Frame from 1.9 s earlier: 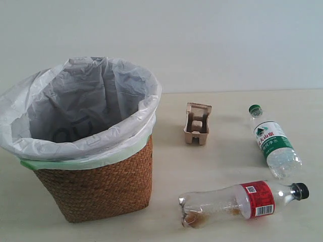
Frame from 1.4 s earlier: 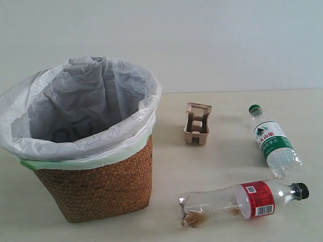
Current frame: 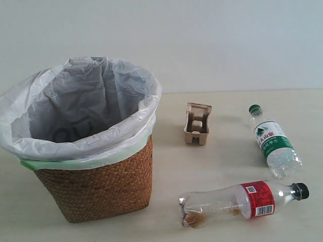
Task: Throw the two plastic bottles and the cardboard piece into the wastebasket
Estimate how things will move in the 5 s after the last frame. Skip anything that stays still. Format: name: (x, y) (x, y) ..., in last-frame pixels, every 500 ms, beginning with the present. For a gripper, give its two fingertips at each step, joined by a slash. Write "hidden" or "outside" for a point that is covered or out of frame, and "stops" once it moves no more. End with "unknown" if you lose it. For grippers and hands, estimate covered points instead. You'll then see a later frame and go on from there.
green-label plastic water bottle: (275, 142) (275, 142) (275, 142) (275, 142) (275, 142) (275, 142) (275, 142) (274, 142) (275, 123) (272, 100) (275, 76)
robot's right gripper: outside outside (311, 163)/(311, 163) (276, 121)/(308, 125) (268, 121)/(301, 125) (266, 138)/(295, 138) (261, 148)/(289, 147) (259, 158)/(285, 157) (260, 146)/(284, 145) (265, 101)/(292, 101) (241, 91)/(270, 89)

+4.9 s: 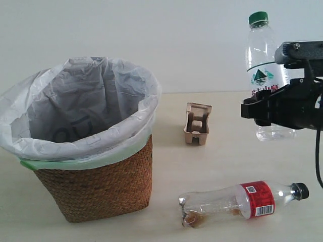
green-label plastic water bottle: (268, 81) (304, 56) (241, 44) (107, 100) (86, 121) (81, 124) (77, 126) (72, 129) stops
robot's right gripper: (247, 105)/(275, 102) (278, 78)/(309, 82) (208, 64)/(237, 65) outside (228, 23)/(271, 32) (252, 97)/(300, 108) (211, 186)/(259, 209) (196, 194)/(238, 220) (192, 197)/(230, 223) (218, 196)/(262, 206) (225, 213)/(257, 222)

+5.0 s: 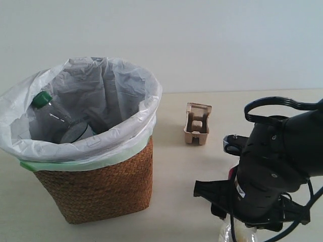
red-label plastic cola bottle: (241, 202) (241, 200) (245, 173) (248, 95) (257, 74) (266, 52) (270, 37) (265, 37) (253, 41) (222, 44) (236, 40)
robot's right gripper: (225, 213)/(257, 222) (225, 225)/(253, 231) (232, 203)/(259, 203) (234, 117)/(261, 114) (242, 110)/(270, 108) (243, 84)/(273, 81) (251, 58)/(283, 56) (252, 59)/(284, 55) (241, 69)/(272, 58) (214, 74)/(242, 60) (225, 69)/(251, 60)

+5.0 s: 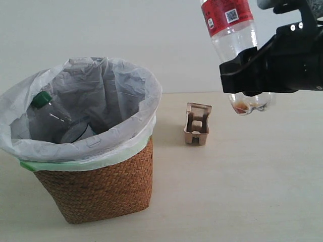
red-label plastic cola bottle: (236, 40) (247, 43) (299, 65) (302, 70) (291, 57) (315, 71) (306, 72) (301, 73) hidden hidden (194, 23)
robot's right gripper: (225, 69)/(251, 60) (232, 70)/(259, 65) (311, 89)/outside (295, 103)/(322, 104) (258, 69)/(285, 68) (297, 94)/outside (287, 98)/(313, 100) (282, 94)/(309, 98) (257, 60)/(282, 65) outside (231, 75)/(256, 80)

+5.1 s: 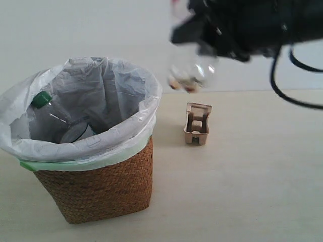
green-label plastic water bottle: (72, 129) (71, 133) (70, 139) (72, 142) stops
red-label plastic cola bottle: (194, 23) (126, 73) (102, 126) hidden hidden hidden hidden hidden hidden hidden hidden
brown molded cardboard piece: (197, 124) (197, 124) (197, 124) (197, 124) (197, 124) (197, 124) (199, 124) (203, 125) (214, 114) (238, 91) (264, 91)
robot's right gripper: (177, 37)/(201, 49) outside/(161, 3) (195, 32)/(239, 40) (205, 83)/(241, 88) (183, 97)/(214, 103) (183, 114)/(211, 120) (186, 122)/(213, 128) (190, 131)/(217, 135) (200, 133)/(215, 134) (223, 96)/(242, 96) (267, 108)/(290, 107)

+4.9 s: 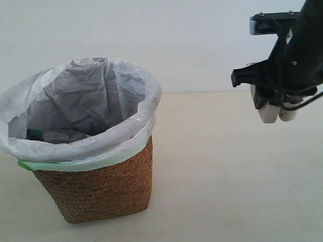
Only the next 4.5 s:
brown molded cardboard piece: (273, 93) (231, 82) (232, 80) (263, 84) (91, 115) (112, 133) stops
robot's right gripper: (257, 104)/(280, 102) (236, 106)/(257, 109) (233, 102)/(254, 104) (305, 107)/outside outside (197, 9)/(240, 25) (241, 29)/(243, 30) (312, 70)/(314, 70) outside outside

